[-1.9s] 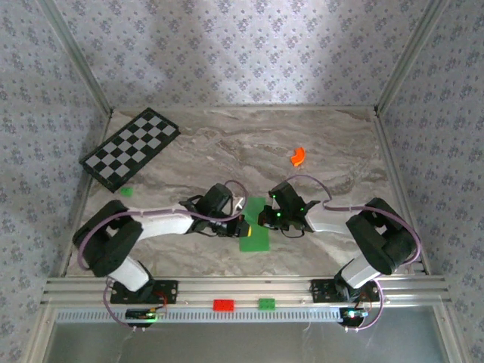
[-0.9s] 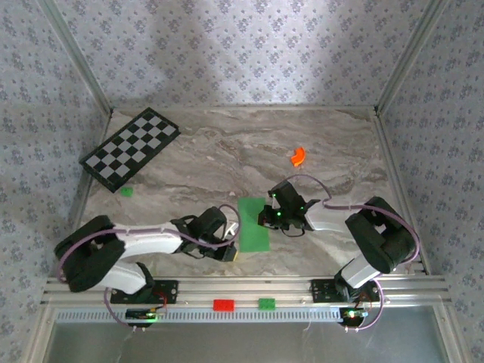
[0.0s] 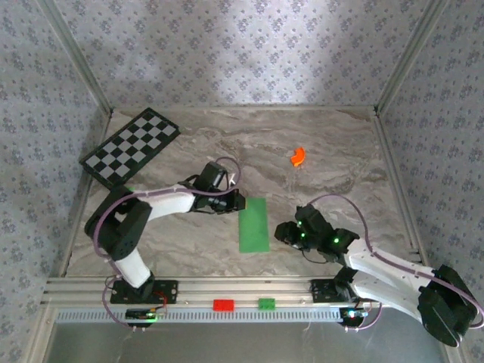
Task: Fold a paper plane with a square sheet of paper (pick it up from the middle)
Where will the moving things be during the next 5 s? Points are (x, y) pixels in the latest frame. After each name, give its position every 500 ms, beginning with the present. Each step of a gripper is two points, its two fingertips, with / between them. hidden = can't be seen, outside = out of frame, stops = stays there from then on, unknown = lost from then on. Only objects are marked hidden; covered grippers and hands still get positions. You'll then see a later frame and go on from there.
robot's left gripper: (244, 207)/(246, 206) (245, 200)/(247, 200) (245, 202)/(246, 202) (245, 202)/(245, 202) (245, 202)/(245, 202) (245, 203)/(245, 203) (246, 204)/(246, 204) (246, 206)/(250, 204) (228, 192)/(235, 192) (193, 204)/(213, 207) (202, 223)/(218, 223)
robot's right gripper: (276, 232)/(284, 236) (267, 245)/(275, 249) (263, 246)/(272, 250) (264, 246)/(271, 250) (264, 246)/(270, 250) (258, 238)/(264, 242) (258, 225)/(263, 230) (263, 231)/(263, 231) (260, 220)/(261, 220) stops

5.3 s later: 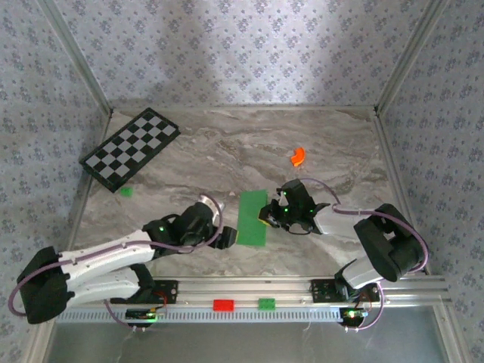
robot's left gripper: (213, 224)/(233, 232) (249, 232)/(260, 249) (251, 229)/(261, 245) (253, 229)/(258, 238) (257, 233)/(257, 233) (250, 227)/(250, 227) (260, 227)/(260, 227) (267, 223)/(268, 223) (266, 224)/(266, 224) (257, 222)/(257, 222) (252, 221)/(253, 221)
robot's right gripper: (259, 217)/(260, 218) (259, 217)/(260, 217) (259, 217)/(259, 217) (259, 217)/(259, 217) (260, 218)/(260, 218) (273, 211)/(278, 216) (289, 220)/(295, 225) (277, 230)/(277, 230) (271, 232)/(271, 232) stops

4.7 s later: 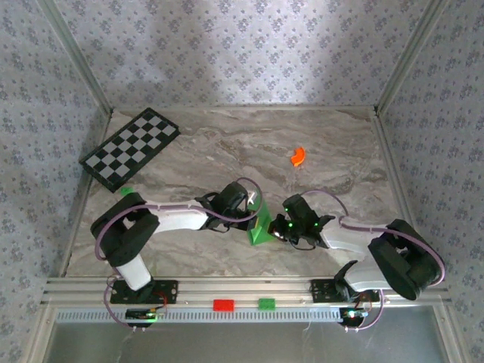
robot's right gripper: (270, 231)/(270, 231) (269, 232)/(270, 232) (269, 232)/(270, 232) (270, 232)/(270, 232) (270, 232)/(270, 232) (270, 232)/(270, 232) (271, 231)/(271, 231) (263, 218)/(263, 218) (258, 217)/(258, 217) (262, 224)/(262, 224) (269, 220)/(269, 220)

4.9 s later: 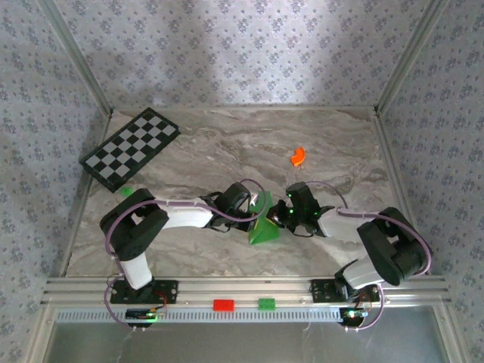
robot's left gripper: (254, 223)/(254, 223) (255, 223)/(255, 223) (256, 223)/(256, 223) (256, 223)/(256, 223) (256, 223)/(256, 223) (256, 223)/(256, 223) (257, 223)/(257, 223) (257, 223)/(257, 223) (251, 224)/(257, 226) (258, 220)/(258, 220) (263, 233)/(263, 233)
robot's right gripper: (267, 217)/(267, 217) (273, 217)/(273, 217) (273, 217)/(273, 217) (281, 211)/(281, 211) (264, 220)/(264, 220) (268, 220)/(268, 220) stops

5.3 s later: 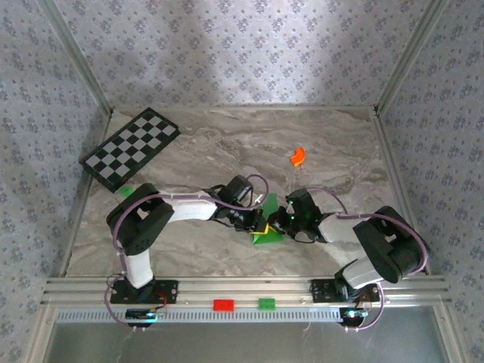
robot's left gripper: (266, 231)/(266, 231) (265, 236)/(265, 236) (266, 238)/(266, 238) (266, 240)/(266, 240) (266, 232)/(267, 232) (269, 233)/(270, 233) (264, 240)/(265, 240) (261, 244)/(262, 244) (256, 250)/(256, 250) (263, 234)/(263, 234) (264, 238)/(264, 238)

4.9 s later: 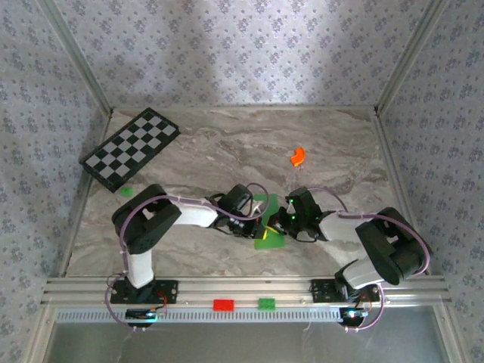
robot's left gripper: (264, 237)/(264, 237) (263, 241)/(263, 241) (263, 242)/(263, 242) (262, 243)/(262, 243) (262, 243)/(262, 243) (269, 235)/(270, 235) (266, 241)/(267, 241) (258, 248)/(259, 249) (258, 243)/(259, 243) (258, 247)/(258, 247) (258, 247)/(258, 247)
robot's right gripper: (268, 225)/(268, 225) (266, 226)/(266, 226) (278, 222)/(278, 222) (275, 220)/(276, 220) (270, 229)/(270, 229) (269, 228)/(269, 228) (269, 228)/(269, 228) (269, 228)/(269, 228) (269, 228)/(269, 228) (270, 227)/(270, 227) (262, 236)/(263, 236)

